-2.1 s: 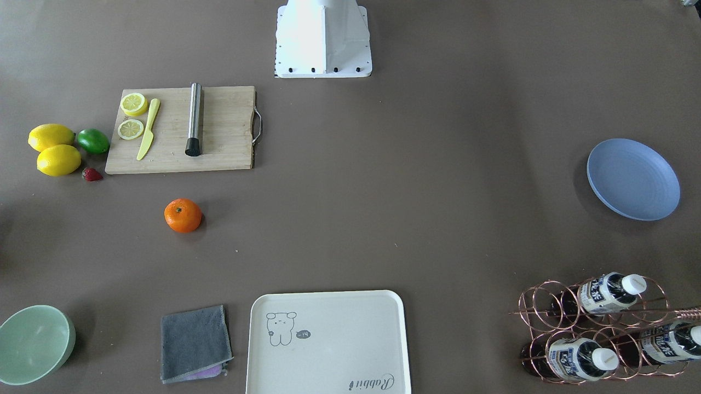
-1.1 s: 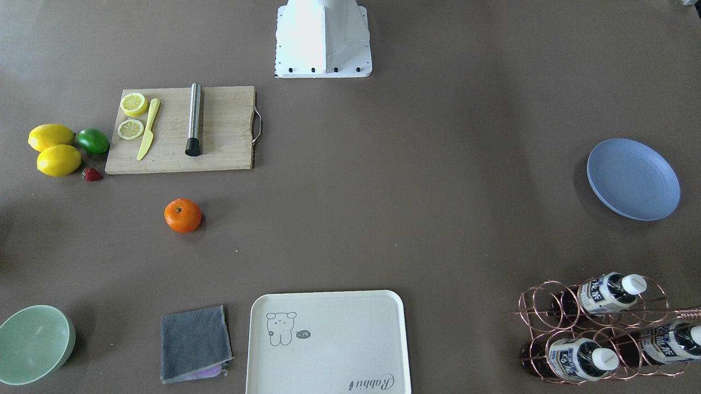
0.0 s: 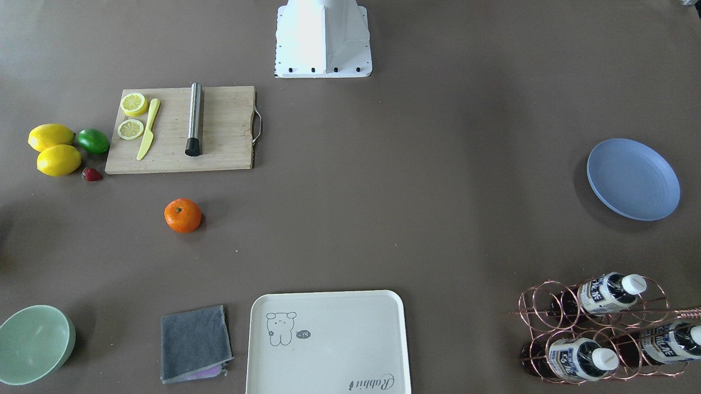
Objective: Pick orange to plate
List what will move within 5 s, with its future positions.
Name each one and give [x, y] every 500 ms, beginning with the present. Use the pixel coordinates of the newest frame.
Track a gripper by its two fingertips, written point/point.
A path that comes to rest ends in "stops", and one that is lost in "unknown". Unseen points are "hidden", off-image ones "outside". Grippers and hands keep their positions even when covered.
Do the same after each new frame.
blue plate: [633, 180] [633, 180] [633, 180] [633, 180] [633, 180] [633, 180] [627, 175] [619, 168] [611, 162] [520, 166] [420, 172]
robot's left gripper: outside outside outside outside/[699, 174] outside/[678, 181] outside/[670, 176] [685, 180]/[667, 174] [663, 173]/[661, 173] [648, 168]/[647, 167] [598, 159]/[597, 159] [469, 168]/[468, 167]
robot's right gripper: outside outside [27, 157]/outside [81, 167]/[33, 180] [99, 169]/[51, 183] [103, 172]/[55, 186] stops

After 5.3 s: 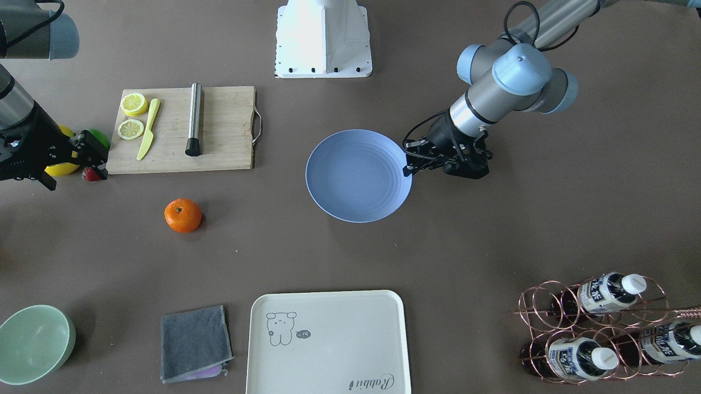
blue plate: [358, 176] [345, 184] [333, 192] stops
orange: [183, 216] [183, 216] [183, 216] [183, 216] [183, 216] [183, 216] [183, 216] [183, 216] [194, 212] [211, 206] [267, 199]
robot's left gripper: [408, 171]/[406, 171] [378, 181]/[377, 181] [388, 186]/[371, 183] [470, 194]/[434, 188] [587, 190]/[547, 179] [652, 178]/[613, 166] [659, 171]/[621, 160] [660, 168]/[622, 158] stops
robot's right gripper: [105, 177]/[57, 187] [107, 177]/[59, 186] [112, 177]/[65, 187] [136, 190]/[91, 197] [169, 210]/[126, 215] [192, 215]/[150, 218] [200, 214]/[159, 217] [202, 219]/[162, 222] [205, 219]/[169, 223] [229, 210]/[197, 213] [316, 203]/[286, 198]

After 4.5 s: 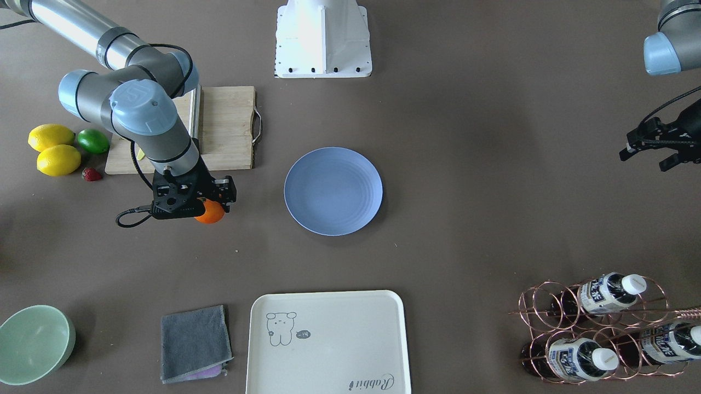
orange: [208, 207] [264, 199] [320, 191] [335, 189] [338, 189] stops
robot's left gripper: [660, 167]/[622, 157] [660, 165]/[622, 155] [660, 162]/[623, 152] [660, 161]/[623, 152] [661, 159]/[625, 150] [679, 148]/[643, 143] outside outside stops
robot's right gripper: [225, 211]/[193, 213] [311, 203]/[281, 199] [345, 200]/[316, 194] [350, 195]/[321, 189] [353, 199]/[314, 192] [304, 207]/[260, 203] [187, 207]/[137, 211] [19, 199]/outside outside outside outside

